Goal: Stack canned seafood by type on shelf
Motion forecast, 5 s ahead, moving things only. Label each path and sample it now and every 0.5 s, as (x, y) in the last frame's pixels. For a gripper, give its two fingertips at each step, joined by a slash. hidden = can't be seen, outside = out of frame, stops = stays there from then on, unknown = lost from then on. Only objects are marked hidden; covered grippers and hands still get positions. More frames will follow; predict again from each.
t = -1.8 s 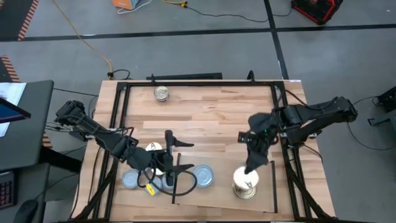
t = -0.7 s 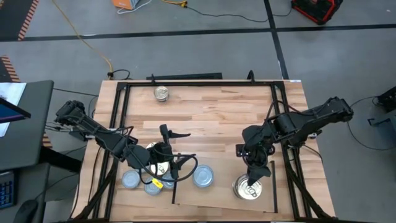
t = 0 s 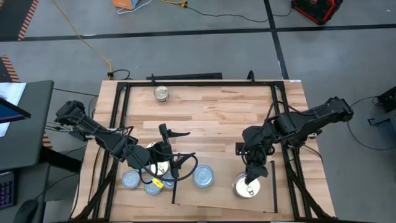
robot's left gripper: (191, 134)/(195, 152) (190, 134)/(195, 151) (190, 132)/(196, 149) (190, 132)/(196, 149) (190, 132)/(196, 149) (190, 132)/(196, 149) (190, 132)/(196, 149) (190, 133)/(194, 150) (179, 115)/(185, 128) (161, 99)/(167, 108) (158, 94)/(163, 101)
robot's right gripper: (247, 184)/(246, 177) (247, 184)/(247, 177) (248, 184)/(249, 178) (249, 182)/(251, 176) (248, 182)/(250, 176) (249, 184)/(250, 177) (250, 184)/(252, 177) (246, 161)/(246, 154) (225, 126)/(228, 116) (215, 113)/(218, 104) (209, 113)/(211, 102)

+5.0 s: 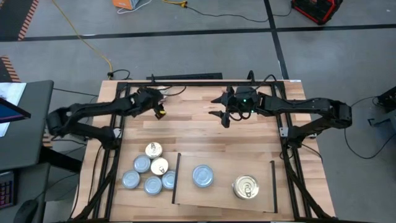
blue and pink labeled can: (161, 94) (162, 92) (164, 93) (169, 96) (174, 100) (179, 102) (184, 103) stops
robot's left gripper: (157, 94)/(163, 101) (161, 94)/(163, 101) (163, 97)/(163, 99) (162, 103)/(162, 104) (167, 103)/(167, 103) (180, 95)/(182, 105) (186, 94)/(186, 103) (184, 98)/(184, 107) (186, 92)/(186, 102) (194, 92)/(194, 102) (190, 95)/(190, 104)
robot's right gripper: (209, 112)/(211, 102) (207, 109)/(209, 98) (206, 110)/(208, 99) (206, 111)/(208, 100) (206, 115)/(208, 104) (209, 121)/(209, 110) (211, 123)/(211, 112) (210, 124)/(210, 113) (210, 124)/(210, 113) (211, 126)/(210, 115) (218, 122)/(217, 110)

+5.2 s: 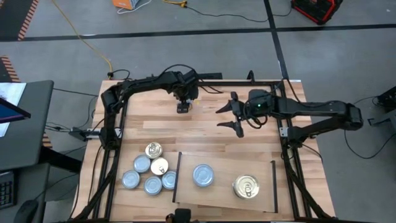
blue and pink labeled can: (185, 103) (181, 103) hidden hidden hidden (183, 110) (200, 120) (208, 126) (213, 131) (213, 128) (215, 126)
robot's left gripper: (187, 97)/(187, 106) (186, 100)/(185, 109) (180, 104)/(180, 113) (174, 111)/(172, 120) (169, 111)/(166, 118) (176, 105)/(175, 112) (199, 112)/(199, 121) (210, 122)/(210, 131) (211, 125)/(211, 134) (211, 122)/(212, 131) (214, 121)/(214, 131)
robot's right gripper: (217, 125)/(216, 113) (217, 126)/(216, 114) (217, 126)/(216, 114) (217, 126)/(216, 114) (217, 128)/(216, 116) (224, 128)/(223, 117) (217, 129)/(217, 116) (218, 137)/(217, 123) (217, 138)/(217, 122) (217, 137)/(216, 118) (217, 132)/(216, 119)

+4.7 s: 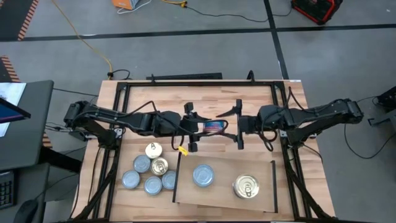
blue and pink labeled can: (214, 127) (216, 125) (228, 125) (248, 154) (251, 184) stops
robot's left gripper: (212, 121)/(213, 131) (213, 120)/(214, 132) (206, 116)/(208, 131) (200, 129)/(204, 143) (195, 140)/(199, 154) stops
robot's right gripper: (217, 133)/(216, 116) (217, 131)/(217, 121) (228, 130)/(228, 120) (250, 156)/(246, 151) (254, 185)/(254, 181) (249, 189)/(249, 185) (249, 187)/(250, 182) (250, 183)/(253, 178) (251, 184)/(255, 180) (255, 176)/(259, 173) (258, 170)/(259, 166)

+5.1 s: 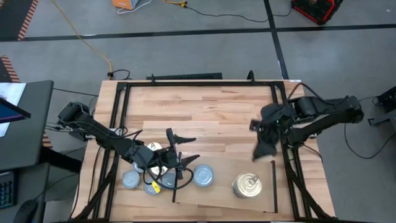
blue labeled pull-tab can: (154, 151) (154, 151) (154, 151) hidden hidden hidden (173, 129) (173, 127) (170, 120) (173, 106) (175, 105)
robot's left gripper: (197, 139)/(200, 154) (177, 124)/(182, 137) (153, 130)/(159, 140) (152, 133)/(157, 143) (166, 105)/(172, 113) (172, 116)/(175, 125) (167, 116)/(172, 122) (169, 117)/(171, 119) (165, 117)/(165, 117) (163, 115)/(163, 115) (169, 99)/(172, 103)
robot's right gripper: (252, 160)/(253, 155) (234, 125)/(238, 116) (209, 120)/(211, 111) (208, 116)/(209, 107) (219, 114)/(219, 103) (218, 119)/(218, 109) (216, 125)/(216, 115) stops

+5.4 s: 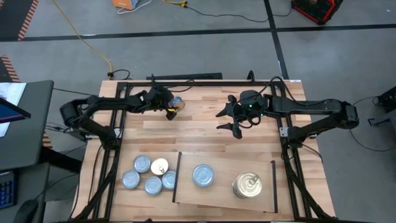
blue labeled pull-tab can: (177, 104) (182, 102) (189, 105) (198, 113) (205, 112) (211, 115) (232, 125) (255, 155) (250, 175) (249, 185) (251, 183)
robot's left gripper: (172, 99)/(178, 107) (175, 102)/(178, 108) (186, 103)/(186, 111) (195, 108)/(195, 117) (201, 108)/(201, 117) (194, 98)/(198, 115) (194, 114)/(196, 131) (190, 127)/(193, 144) (187, 127)/(191, 144) stops
robot's right gripper: (217, 127)/(216, 116) (217, 127)/(216, 116) (213, 123)/(212, 112) (207, 123)/(206, 109) (204, 118)/(203, 104) (210, 117)/(209, 108) (230, 124)/(228, 119) (252, 153)/(250, 150) (250, 180)/(249, 175) (247, 187)/(246, 182) (249, 182)/(251, 176)

